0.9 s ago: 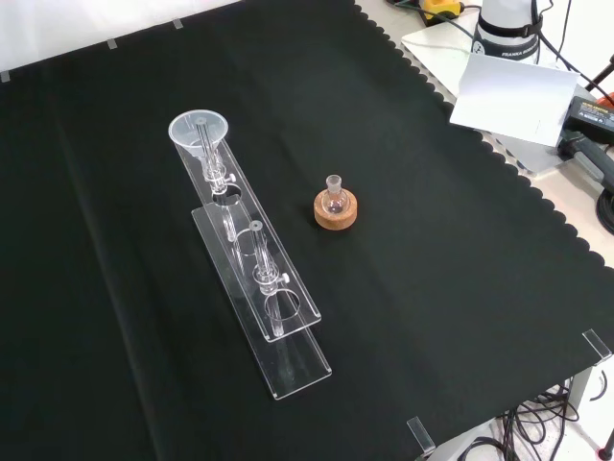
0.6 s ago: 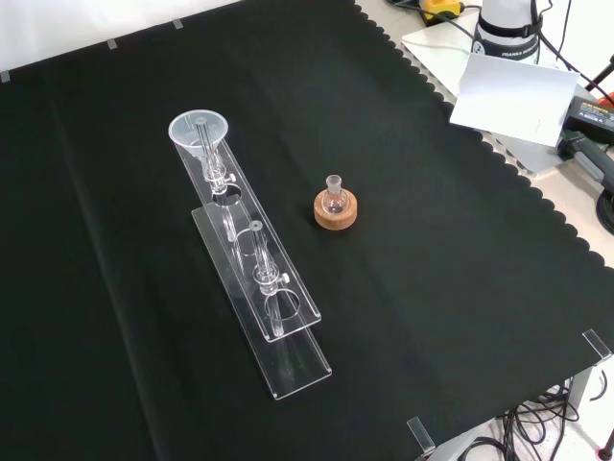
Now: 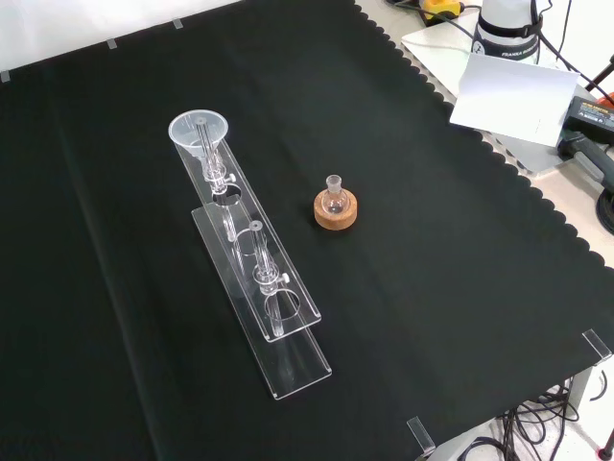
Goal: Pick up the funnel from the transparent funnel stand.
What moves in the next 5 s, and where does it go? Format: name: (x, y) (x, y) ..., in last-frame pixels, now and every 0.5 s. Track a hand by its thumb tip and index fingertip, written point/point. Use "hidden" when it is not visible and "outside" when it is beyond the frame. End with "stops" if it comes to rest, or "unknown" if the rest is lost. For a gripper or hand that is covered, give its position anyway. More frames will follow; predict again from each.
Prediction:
white five-fingered robot hand: outside outside outside (251, 34)/(177, 19) (247, 71)/(165, 53) (243, 103)/(159, 93) (239, 128)/(156, 126) (240, 137)/(155, 138) (241, 143)/(157, 145) stops

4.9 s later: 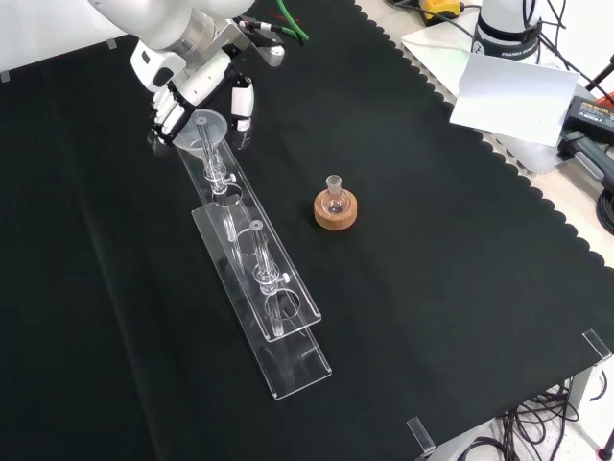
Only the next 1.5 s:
translucent plastic funnel: (199, 136) (198, 113) (201, 88) (212, 62)
white five-fingered robot hand: (239, 149)/(161, 154) (236, 130)/(158, 126) (237, 109)/(158, 98) (249, 85)/(169, 70)

